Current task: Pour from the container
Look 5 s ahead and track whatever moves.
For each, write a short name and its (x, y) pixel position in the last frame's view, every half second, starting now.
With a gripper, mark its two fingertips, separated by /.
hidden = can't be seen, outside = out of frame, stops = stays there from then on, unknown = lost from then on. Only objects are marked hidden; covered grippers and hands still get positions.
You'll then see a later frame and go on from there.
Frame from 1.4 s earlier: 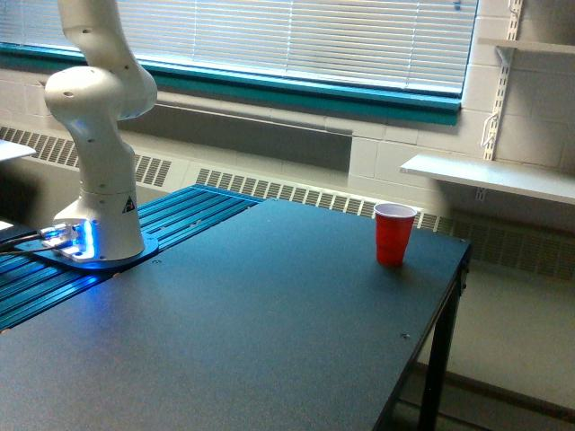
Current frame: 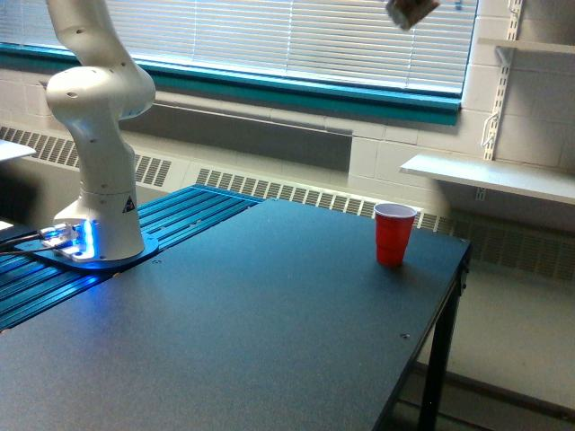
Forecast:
clear plastic cup: (420, 2) (406, 33) (392, 64) (382, 89) (379, 111) (378, 124) (370, 133) (362, 142) (359, 150) (359, 158) (360, 163)
gripper: (419, 5)/(418, 6) (397, 49)/(395, 50) (385, 78)/(383, 79) (377, 99)/(375, 100) (373, 121)/(371, 121) (374, 133)/(372, 134) (366, 141)/(365, 141) (357, 149)/(355, 149) (355, 157)/(353, 157) (355, 164)/(353, 164) (355, 168)/(353, 168)

